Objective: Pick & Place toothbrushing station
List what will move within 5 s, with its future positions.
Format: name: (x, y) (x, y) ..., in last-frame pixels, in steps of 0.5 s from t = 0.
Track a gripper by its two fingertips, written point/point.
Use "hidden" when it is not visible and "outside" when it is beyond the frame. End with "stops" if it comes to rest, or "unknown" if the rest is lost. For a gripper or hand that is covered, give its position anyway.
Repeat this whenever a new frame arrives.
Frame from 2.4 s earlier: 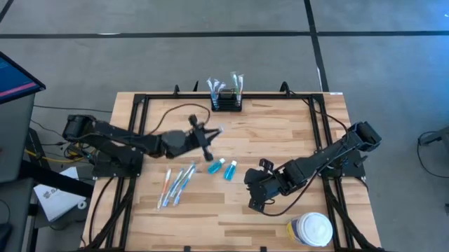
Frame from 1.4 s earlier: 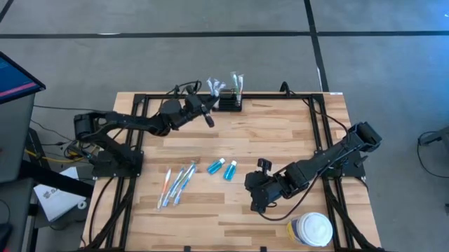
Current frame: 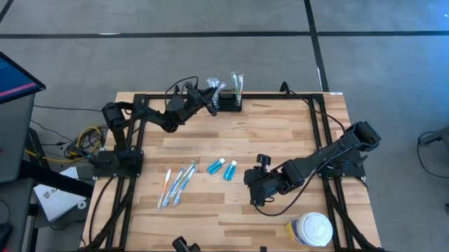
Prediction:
robot's left gripper: (216, 87)/(216, 87) (216, 88)/(216, 88) (215, 89)/(215, 89) (213, 92)/(213, 92) (213, 94)/(213, 94) (211, 93)/(214, 94) (211, 93)/(214, 95) (206, 101)/(208, 103) (207, 140)/(208, 142) (198, 176)/(198, 177) (185, 192)/(185, 192)

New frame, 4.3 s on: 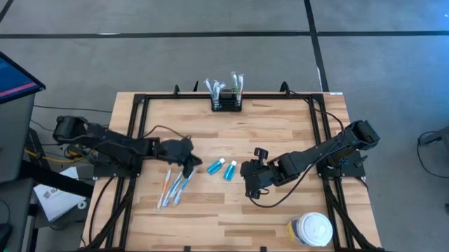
wrapped blue toothbrush: (184, 185) (184, 185) (184, 185) (184, 185) (184, 185) (184, 186) (184, 186) (187, 190) (191, 191) (195, 193) (197, 192)
robot's left gripper: (201, 161)/(202, 163) (191, 189)/(191, 190) (178, 193)/(178, 193) (174, 197)/(175, 198) (175, 195)/(178, 197) (176, 194)/(178, 196) (176, 193)/(179, 195) (177, 198)/(178, 198) (186, 197)/(186, 197) (192, 196)/(192, 196) (194, 196)/(194, 196)
robot's right gripper: (244, 175)/(245, 169) (244, 176)/(245, 171) (244, 178)/(245, 172) (244, 177)/(245, 172) (244, 177)/(245, 172) (244, 177)/(245, 172) (244, 177)/(245, 172) (244, 177)/(245, 172) (235, 184)/(234, 178) (223, 196)/(222, 190) (209, 197)/(208, 191)

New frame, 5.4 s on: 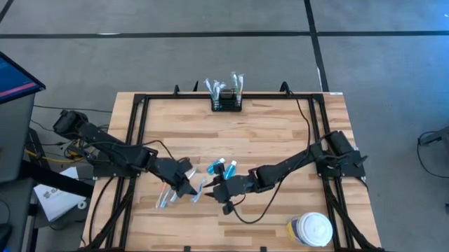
wrapped blue toothbrush: (199, 190) (203, 187) (203, 186) (202, 187) (201, 185) (206, 183) (212, 156) (224, 128) (231, 106) (236, 92) (238, 89)
robot's left gripper: (197, 193)/(197, 193) (200, 190)/(200, 190) (202, 187)/(202, 187) (203, 186)/(203, 186) (203, 182)/(203, 182) (201, 167)/(201, 169) (201, 163)/(201, 165) (201, 159)/(202, 161) (202, 155)/(202, 157) stops
robot's right gripper: (205, 194)/(204, 188) (205, 193)/(203, 187) (203, 190)/(202, 184) (203, 186)/(203, 185) (204, 185)/(204, 185) (207, 181)/(207, 181) (212, 156)/(212, 156) (223, 128)/(223, 128) (231, 103)/(231, 103) (238, 87)/(238, 87) (237, 87)/(237, 87)

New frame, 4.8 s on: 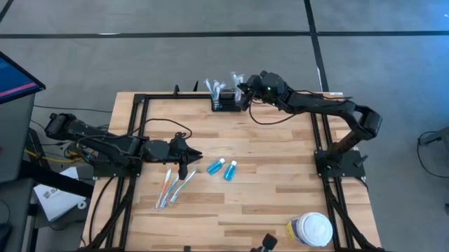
robot's left gripper: (202, 153)/(202, 156) (202, 153)/(202, 156) (202, 153)/(203, 156) (202, 153)/(203, 156) (202, 153)/(203, 156) (202, 153)/(203, 156) (202, 153)/(203, 156) (202, 153)/(203, 156) (200, 163)/(200, 165) (189, 176)/(190, 178) (179, 191)/(181, 193)
robot's right gripper: (238, 85)/(238, 85) (238, 84)/(238, 84) (236, 88)/(236, 88) (236, 89)/(236, 89) (236, 91)/(238, 90) (236, 93)/(237, 91) (237, 90)/(241, 85) (238, 89)/(242, 84) (237, 108)/(239, 102) (235, 120)/(237, 115) (235, 127)/(236, 121)

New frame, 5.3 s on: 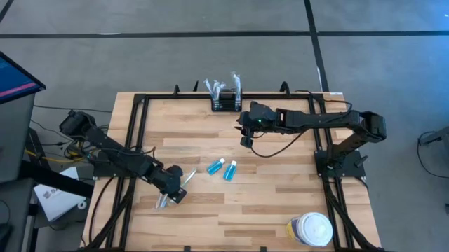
wrapped green toothbrush: (183, 185) (183, 185) (183, 185) (183, 187) (184, 187) (192, 185) (207, 169) (213, 158) stops
robot's left gripper: (176, 195)/(178, 196) (176, 197)/(176, 197) (173, 194)/(176, 195) (172, 193)/(175, 195) (173, 195)/(174, 195) (185, 192)/(185, 192) (201, 178)/(201, 178) (207, 168)/(207, 168) stops
robot's right gripper: (235, 127)/(237, 122) (235, 127)/(236, 122) (235, 127)/(236, 122) (235, 127)/(236, 122) (235, 129)/(236, 123) (231, 153)/(230, 146) (231, 160)/(229, 154) (228, 160)/(227, 154) (222, 162)/(221, 157) (214, 166)/(213, 161) (209, 166)/(208, 162)

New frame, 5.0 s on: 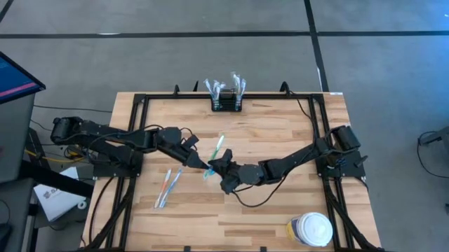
wrapped green toothbrush: (214, 157) (214, 159) (215, 155) (217, 143) (220, 131) (224, 110) (228, 99) (232, 91) (234, 87) (237, 83) (235, 86)
robot's left gripper: (208, 168)/(208, 168) (208, 168)/(208, 168) (208, 160)/(208, 161) (205, 146)/(205, 148) (206, 144)/(206, 146) (206, 141)/(206, 143) (207, 137)/(207, 139) (207, 138)/(207, 141) (207, 146)/(207, 148) stops
robot's right gripper: (209, 166)/(208, 162) (209, 165)/(209, 165) (209, 164)/(209, 164) (211, 160)/(211, 160) (220, 134)/(220, 134) (223, 109)/(223, 109) (230, 93)/(230, 93) (231, 87)/(231, 87) (232, 84)/(232, 84) (235, 80)/(235, 80) (233, 84)/(233, 84)

